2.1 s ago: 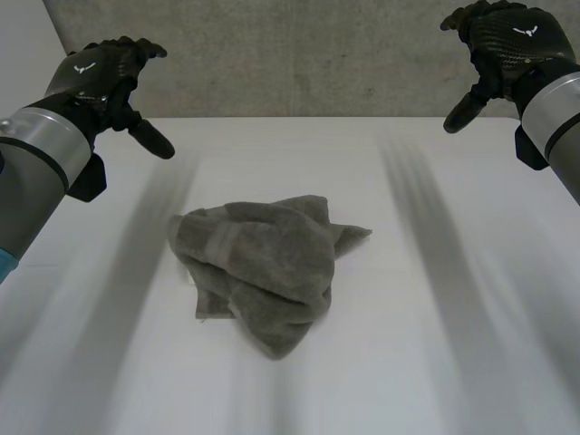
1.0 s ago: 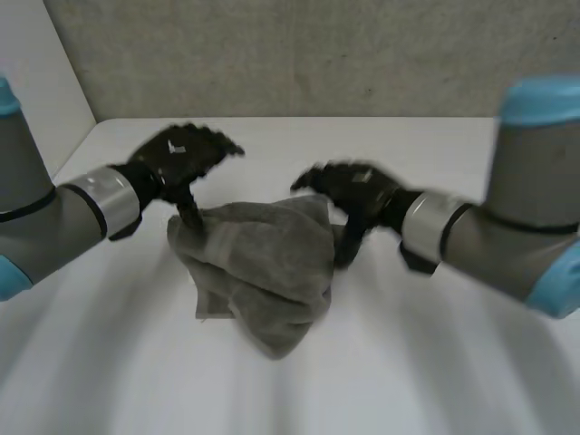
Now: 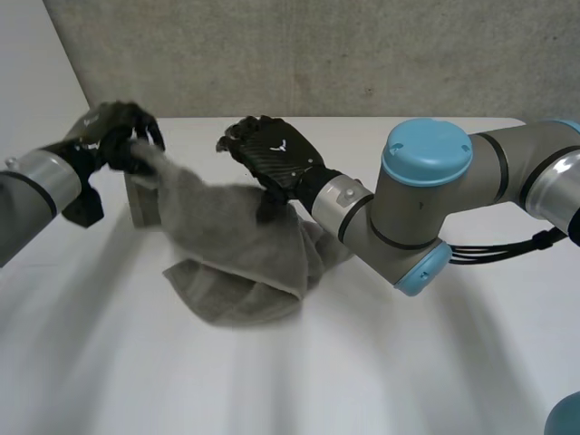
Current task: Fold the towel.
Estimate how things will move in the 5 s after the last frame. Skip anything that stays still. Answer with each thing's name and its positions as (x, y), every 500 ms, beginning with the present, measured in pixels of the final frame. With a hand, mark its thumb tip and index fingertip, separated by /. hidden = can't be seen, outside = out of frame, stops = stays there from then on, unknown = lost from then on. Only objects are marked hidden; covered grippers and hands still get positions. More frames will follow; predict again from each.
gray towel: (237, 241) (239, 254) (238, 254) (237, 251) (243, 258) (258, 247) (264, 79) (263, 208) (263, 247) stops
left robot hand: (150, 171)/(162, 148) (193, 234)/(218, 163) (206, 259)/(231, 205) (211, 266)/(226, 248) (204, 248)/(218, 221) (203, 252)/(229, 187) (191, 69)/(207, 42) (188, 227)/(214, 167) (219, 283)/(244, 211) (259, 292)/(279, 218) (275, 281)/(284, 211)
right robot hand: (263, 218)/(218, 149) (337, 286)/(309, 202) (310, 306)/(298, 234) (276, 287)/(269, 237) (295, 264)/(275, 223) (333, 252)/(313, 218) (359, 45)/(339, 36) (347, 222)/(297, 175) (352, 302)/(311, 234) (365, 333)/(344, 253) (349, 328)/(338, 249)

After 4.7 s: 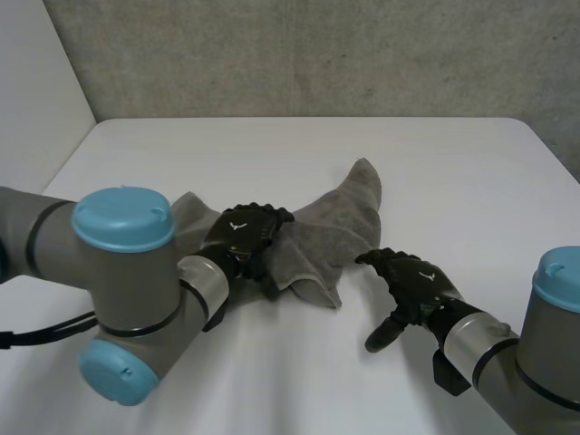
gray towel: (264, 245) (266, 242) (265, 234) (267, 230) (268, 228) (268, 231) (270, 176) (275, 176) (280, 225) stops
left robot hand: (275, 295)/(293, 220) (275, 271)/(278, 204) (268, 243)/(266, 181) (275, 252)/(268, 179) (285, 285)/(280, 212) (253, 256)/(256, 216) (224, 140)/(232, 111) (218, 152)/(238, 116) (219, 265)/(253, 217) (200, 286)/(228, 213) (164, 295)/(178, 210)
right robot hand: (370, 346)/(357, 261) (335, 316)/(325, 241) (321, 217)/(316, 188) (328, 188)/(321, 164) (335, 183)/(328, 161) (339, 212)/(324, 183) (340, 118)/(321, 86) (343, 138)/(314, 106) (357, 260)/(318, 223) (404, 275)/(378, 208) (424, 288)/(413, 207)

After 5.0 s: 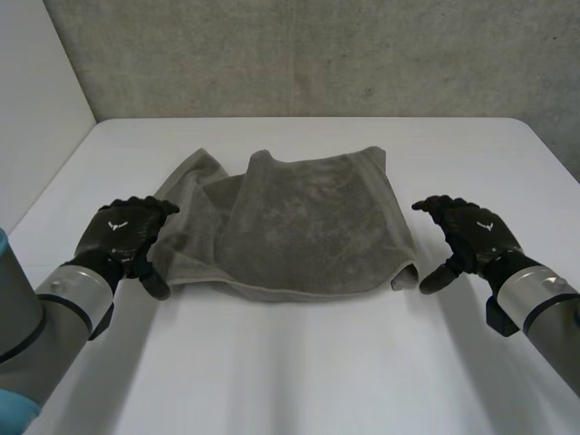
gray towel: (282, 227) (282, 227) (281, 222) (285, 202) (284, 228) (285, 241) (285, 240) (285, 235) (282, 229) (285, 223) (292, 222)
left robot hand: (164, 295)/(178, 210) (183, 304)/(185, 228) (176, 273)/(174, 234) (163, 205)/(167, 181) (165, 262)/(175, 241) (165, 302)/(176, 259) (159, 304)/(168, 256) (150, 298)/(157, 248) (146, 296)/(150, 244) (158, 310)/(166, 256) (143, 273)/(149, 251)
right robot hand: (424, 288)/(413, 207) (423, 283)/(422, 212) (408, 272)/(407, 241) (407, 200)/(401, 181) (418, 247)/(398, 224) (434, 289)/(420, 223) (435, 290)/(429, 241) (438, 267)/(434, 242) (440, 234)/(434, 213) (464, 213)/(458, 193) (478, 220)/(472, 200)

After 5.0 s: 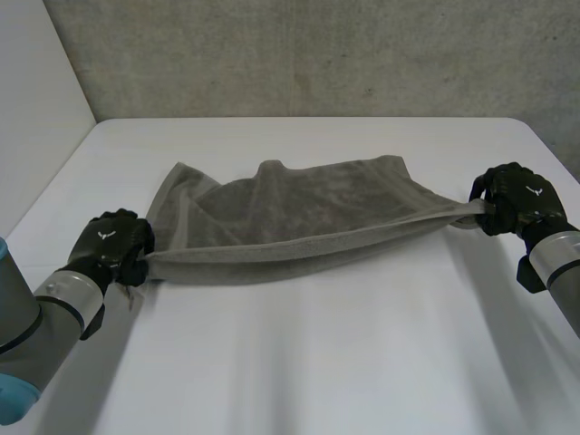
gray towel: (292, 222) (303, 216) (324, 231) (327, 244) (330, 248) (334, 229) (335, 237) (338, 235) stops
left robot hand: (143, 273)/(149, 251) (135, 249)/(142, 231) (162, 278)/(171, 262) (171, 261)/(183, 244) (179, 240)/(194, 222) (186, 217)/(199, 192) (197, 239)/(213, 197) (191, 227)/(206, 185) (188, 259)/(206, 211) (185, 285)/(204, 237) (185, 283)/(205, 234)
right robot hand: (478, 220)/(472, 200) (503, 213)/(493, 196) (551, 200)/(532, 183) (528, 210)/(505, 193) (505, 210)/(480, 191) (485, 178)/(465, 152) (479, 192)/(460, 163) (491, 170)/(463, 114) (500, 200)/(470, 136) (521, 243)/(496, 201) (514, 241)/(498, 223)

